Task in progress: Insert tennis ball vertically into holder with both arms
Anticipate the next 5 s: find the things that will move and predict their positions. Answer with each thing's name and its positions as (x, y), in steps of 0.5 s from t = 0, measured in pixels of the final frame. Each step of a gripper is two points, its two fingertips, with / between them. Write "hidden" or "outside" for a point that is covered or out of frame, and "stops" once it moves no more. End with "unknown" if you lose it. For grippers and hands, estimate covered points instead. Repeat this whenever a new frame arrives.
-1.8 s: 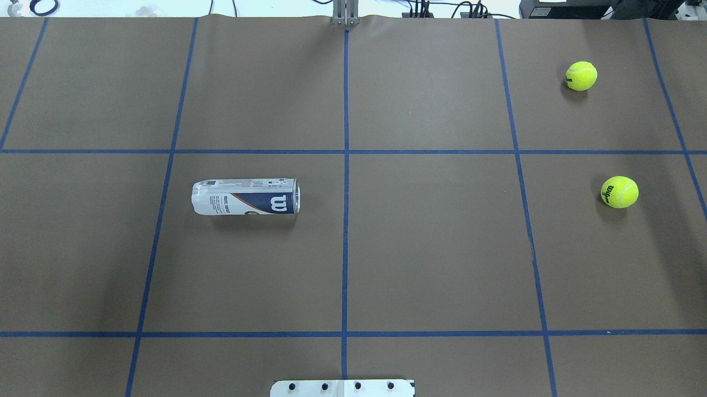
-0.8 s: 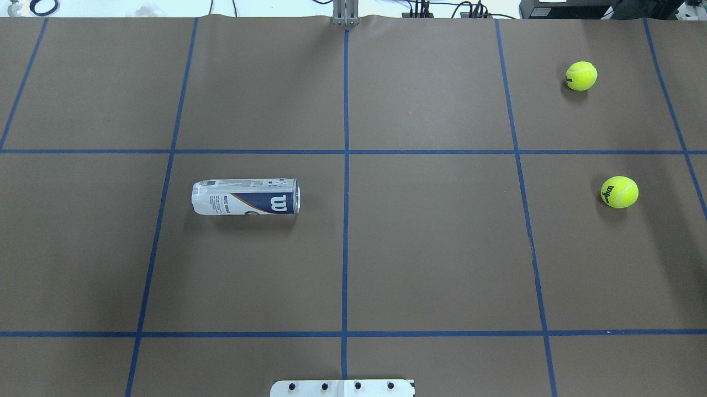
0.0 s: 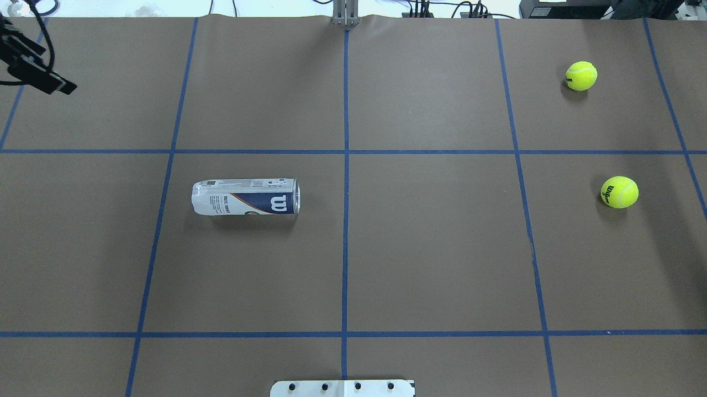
white and blue tennis ball can: (246, 197) (246, 197) (246, 197) (246, 197) (246, 197) (246, 197) (246, 197) (246, 197) (246, 197) (247, 196) (253, 180)
robot's left gripper: (42, 55)/(70, 89) (187, 94)/(204, 134) (276, 132)/(285, 175) (290, 143)/(294, 185) (294, 158)/(296, 200) (296, 171)/(298, 212) (295, 172)/(297, 212) (295, 172)/(297, 211) (295, 174)/(296, 213) (295, 175)/(297, 211) (300, 163)/(302, 197)

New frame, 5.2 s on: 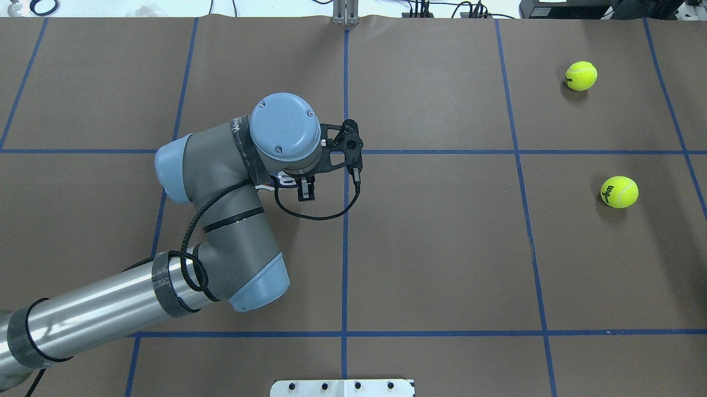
white and blue tennis ball can: (255, 172) (288, 153) (320, 135) (321, 137) (316, 143) (315, 150) (314, 154) (313, 158) stops
robot's left gripper: (304, 151)/(308, 186) (333, 114)/(350, 151) (332, 84)/(359, 116) (294, 96)/(318, 127) (298, 104)/(321, 133) (301, 114)/(323, 142) (300, 115)/(323, 146) (297, 115)/(323, 149) (298, 102)/(325, 138) (256, 80)/(285, 116) (187, 92)/(216, 123)

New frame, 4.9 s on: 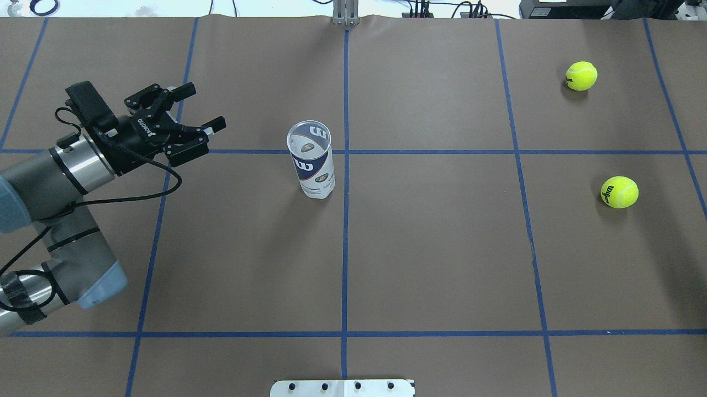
yellow tennis ball with black logo: (620, 192) (620, 192) (620, 192) (620, 192) (620, 192) (618, 191) (614, 183) (612, 148) (607, 111) (603, 96) (594, 91)
robot's left gripper: (195, 89)/(224, 120) (186, 114)/(213, 141) (188, 120)/(215, 145) (188, 122)/(214, 147) (188, 122)/(214, 147) (188, 122)/(215, 147) (192, 121)/(218, 146) (200, 141)/(226, 166) (237, 173)/(260, 200) (271, 171)/(295, 199) (289, 166)/(315, 194)
robot's right gripper: outside (685, 148)/outside (639, 169)/(678, 162) (616, 183)/(652, 172) (606, 193)/(641, 181) (600, 191)/(627, 180) (601, 180)/(621, 172) (601, 142)/(621, 136) (595, 98)/(617, 95) (592, 85)/(614, 82) (581, 76)/(604, 76)

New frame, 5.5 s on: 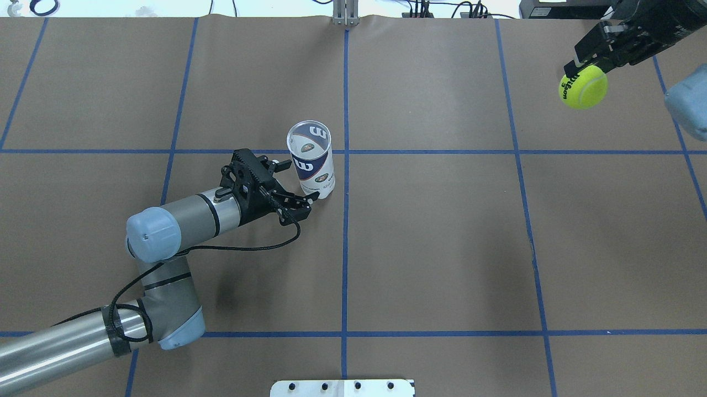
yellow tennis ball with black logo: (583, 87) (553, 90) (522, 93) (492, 96) (417, 99) (355, 106) (327, 116) (319, 119) (321, 141) (327, 176) (327, 176)
robot's left gripper: (293, 164)/(318, 193) (305, 158)/(331, 186) (306, 157)/(332, 185) (312, 156)/(338, 183) (316, 157)/(339, 181) stops
robot's right gripper: (570, 74)/(594, 74) (558, 75)/(583, 76) (528, 77)/(553, 79) (467, 81)/(494, 85) (397, 80)/(428, 88) (337, 90)/(369, 98) (311, 99)/(343, 105) (303, 103)/(335, 109) (302, 103)/(335, 109) (298, 100)/(350, 111) (371, 74)/(419, 79)

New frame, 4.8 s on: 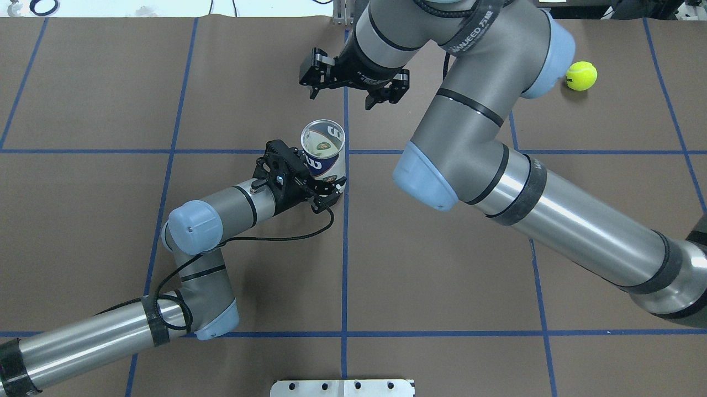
yellow tennis ball: (581, 76) hidden hidden (581, 76) (581, 76) (581, 76) (580, 77) (579, 77) (579, 57) (549, 14) (442, 8)
robot's right gripper: (320, 93)/(371, 102) (445, 44)/(491, 43) (517, 28)/(559, 19) (556, 31)/(596, 17) (565, 52)/(601, 36) (562, 73)/(596, 56) (563, 83)/(597, 67) (566, 85)/(596, 70) (569, 63)/(594, 51) (533, 18)/(560, 12) (422, 5)/(454, 13)

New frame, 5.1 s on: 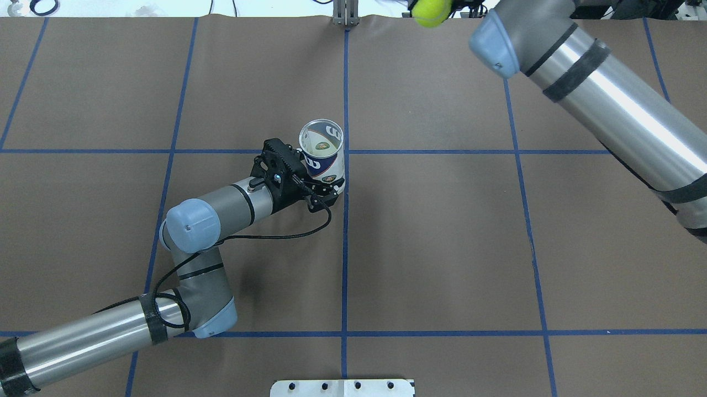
yellow tennis ball: (431, 8) (345, 25) (330, 48) (324, 87) (321, 117) (321, 128) (322, 142) (324, 156) stops
robot's left gripper: (315, 152)/(342, 180) (317, 152)/(344, 180) (319, 152)/(346, 180) (319, 152)/(346, 180) (318, 152)/(345, 180) (316, 152)/(343, 180) (315, 153)/(342, 181) (315, 152)/(343, 180) (316, 149)/(343, 178) (306, 148)/(333, 176) (295, 151)/(322, 180)
robot's right gripper: (408, 7)/(440, 15) (320, 24)/(357, 35) (309, 41)/(346, 52) (304, 90)/(341, 99) (304, 116)/(341, 124) (304, 128)/(340, 134) (305, 128)/(353, 137) (304, 128)/(356, 137) (308, 129)/(360, 138) (311, 121)/(363, 131) (323, 113)/(376, 124)

